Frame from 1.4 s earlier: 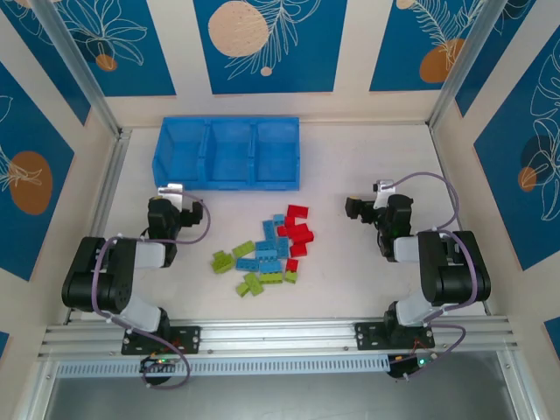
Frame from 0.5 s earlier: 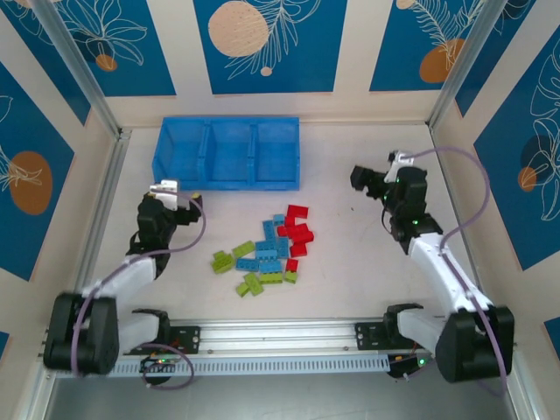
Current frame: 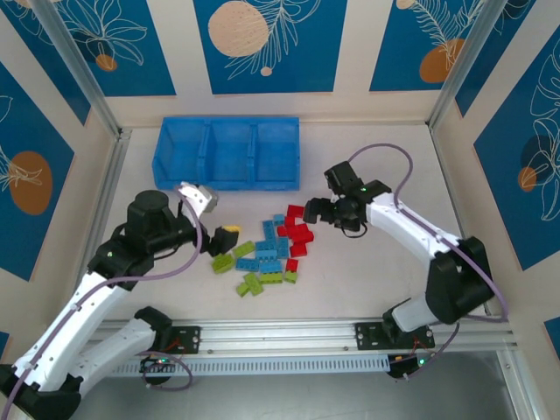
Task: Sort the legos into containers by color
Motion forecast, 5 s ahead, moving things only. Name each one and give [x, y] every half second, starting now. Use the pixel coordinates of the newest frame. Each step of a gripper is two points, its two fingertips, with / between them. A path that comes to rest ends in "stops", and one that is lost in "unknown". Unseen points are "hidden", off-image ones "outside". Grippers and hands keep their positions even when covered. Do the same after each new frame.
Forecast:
red rectangular brick: [297, 211] hidden hidden hidden hidden [269, 165] stops
green rectangular brick: [222, 260] [222, 260] [222, 260] [222, 260] [222, 260] [222, 260] [222, 260] [222, 260] hidden [229, 198] [239, 216]
green rectangular brick: [224, 266] [224, 266] [224, 266] [224, 266] [224, 266] [224, 266] [224, 266] [223, 261] [218, 236] [228, 208] [246, 212]
robot's left gripper: [216, 203]/[240, 227] [221, 235]/[238, 263] [216, 233]/[234, 261] [208, 228]/[229, 255] [196, 225]/[221, 248] [187, 234]/[218, 235] [200, 268]/[228, 253] [210, 269]/[231, 260] [207, 249]/[225, 241] [221, 207]/[232, 193] [235, 217]/[246, 230]
robot's right gripper: [311, 217]/[340, 222] [287, 204]/[316, 211] [290, 212]/[307, 215] [265, 159]/[283, 161] [261, 149]/[283, 151] [256, 145]/[284, 146] [260, 199]/[289, 197] [272, 206]/[302, 206] [275, 214]/[305, 213] [261, 229]/[285, 225] [276, 192]/[292, 196]

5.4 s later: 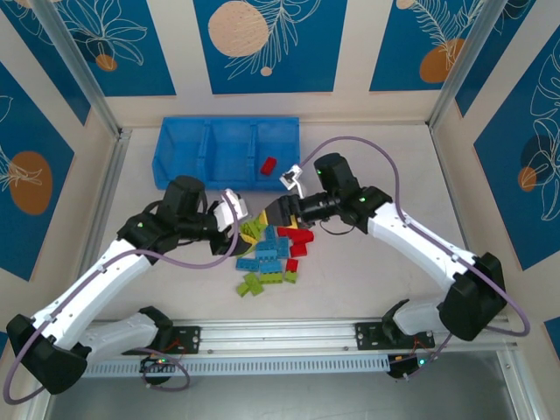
green rectangular brick: [248, 232] hidden hidden [189, 164] [189, 164] [189, 164] hidden [188, 163] stops
green rectangular brick: [258, 222] [280, 210] [289, 204] [278, 199] [216, 173] [181, 161] [177, 167] [173, 175] stops
robot's left gripper: [248, 220]/[255, 240] [239, 195]/[251, 212] [167, 135]/[183, 129] [162, 137]/[186, 126] [128, 157]/[164, 153] [154, 201]/[186, 203] [157, 203]/[189, 204] [216, 234]/[242, 241] [233, 258]/[261, 270] [241, 252]/[263, 259] [226, 254]/[256, 262]
robot's right gripper: [261, 220]/[274, 222] [281, 204]/[282, 204] [297, 202]/[299, 203] [280, 195]/[283, 196] [207, 166]/[209, 165] [181, 155]/[187, 152] [188, 147]/[204, 142] [286, 207]/[305, 208] [308, 210]/[327, 215] stops

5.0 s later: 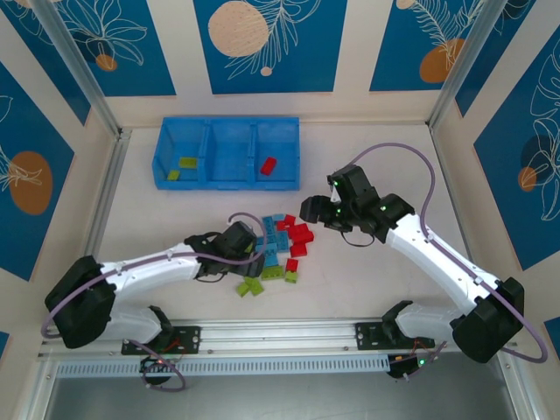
red rectangular brick: [297, 231] [297, 231] [297, 231] [297, 231] [297, 231] hidden hidden hidden hidden [277, 171] [277, 171]
robot's left gripper: [226, 255]/[255, 262] [229, 262]/[251, 267] [217, 203]/[238, 204] [217, 148]/[241, 145] [213, 149]/[241, 148] [230, 200]/[250, 229] [232, 211]/[247, 244] [224, 205]/[242, 236] [218, 201]/[238, 232] [215, 198]/[237, 228] [242, 209]/[265, 210]
robot's right gripper: [304, 212]/[324, 217] [303, 211]/[322, 216] [302, 212]/[321, 217] [306, 210]/[325, 214] [309, 224]/[331, 229] [291, 239]/[318, 236] [294, 242]/[312, 238] [277, 202]/[295, 196] [260, 160]/[278, 154] [259, 158]/[280, 150] [304, 177]/[328, 175]

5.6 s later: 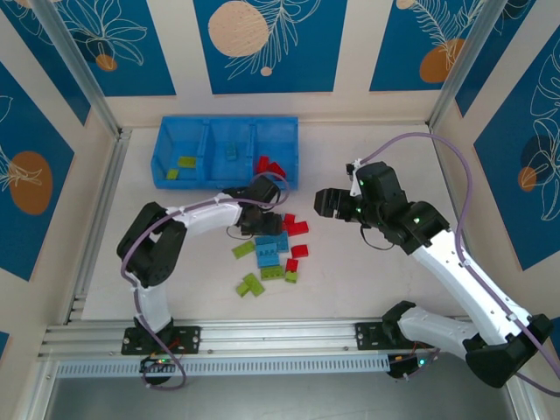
green rectangular brick: [243, 249] [243, 249] [243, 249] [243, 249] [243, 249] [243, 249] hidden hidden hidden hidden [184, 174]
robot's left gripper: [257, 231]/[276, 231] [260, 231]/[266, 232] [232, 161]/[240, 161] [225, 150]/[240, 149] [219, 186]/[238, 188] [228, 231]/[245, 255] [240, 238]/[251, 257] [243, 245]/[249, 255] [233, 230]/[238, 235] [190, 144]/[197, 144] [172, 139]/[189, 137]
robot's right gripper: [319, 199]/[344, 201] [316, 201]/[340, 203] [296, 207]/[317, 210] [295, 219]/[316, 222] [290, 219]/[312, 221] [283, 216]/[305, 217] [286, 216]/[308, 217] [289, 218]/[312, 219] stops

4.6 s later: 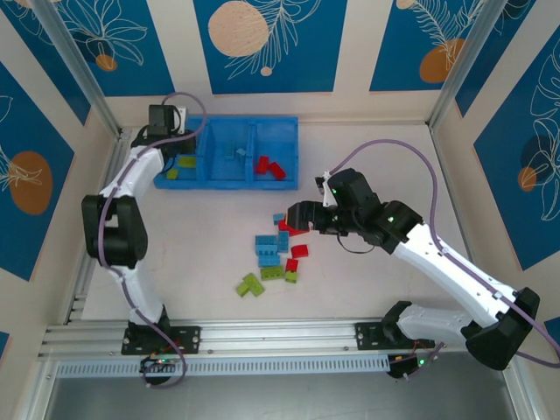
small red square brick: [290, 219] [290, 219] [290, 219] hidden hidden [299, 219] [306, 218] hidden [263, 173] [267, 175] [274, 177]
small blue square brick: [278, 219] [278, 219] [278, 219] [278, 219] [277, 219] [273, 214] [269, 213] [269, 213] [269, 213] hidden hidden
robot's left gripper: [184, 140]/[191, 140] [173, 139]/[191, 137] [221, 166]/[240, 187] [231, 224]/[240, 255] [229, 220]/[240, 253] [227, 219]/[239, 252] [227, 218]/[239, 252] [227, 218]/[239, 252] [215, 207]/[233, 239] [207, 202]/[230, 229] [241, 211]/[264, 225]
robot's right gripper: [290, 217]/[312, 219] [292, 219]/[315, 221] [295, 219]/[319, 221] [288, 218]/[305, 214] [284, 219]/[295, 214] [292, 216]/[300, 213] [296, 214]/[312, 211] [295, 206]/[301, 205] [266, 153]/[273, 151] [264, 152]/[280, 148] [300, 197]/[324, 195]

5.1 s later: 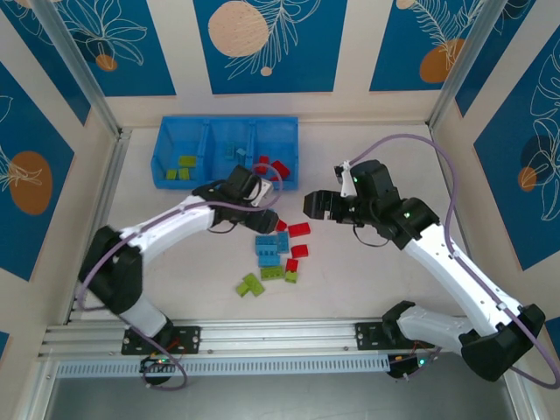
robot's left gripper: [249, 212]/[271, 222] [264, 200]/[281, 207] [264, 210]/[274, 214] [258, 191]/[265, 194] [223, 142]/[234, 143] [228, 147]/[246, 153] [248, 227]/[254, 254] [246, 233]/[250, 270] [245, 232]/[249, 269] [240, 226]/[247, 263] [233, 218]/[242, 254]
robot's right gripper: [306, 204]/[329, 206] [300, 218]/[324, 222] [302, 218]/[326, 221] [300, 219]/[324, 222] [300, 219]/[325, 222] [300, 211]/[325, 215] [297, 229]/[323, 228] [287, 226]/[310, 224] [296, 229]/[312, 228] [280, 178]/[298, 176] [259, 143]/[284, 137]

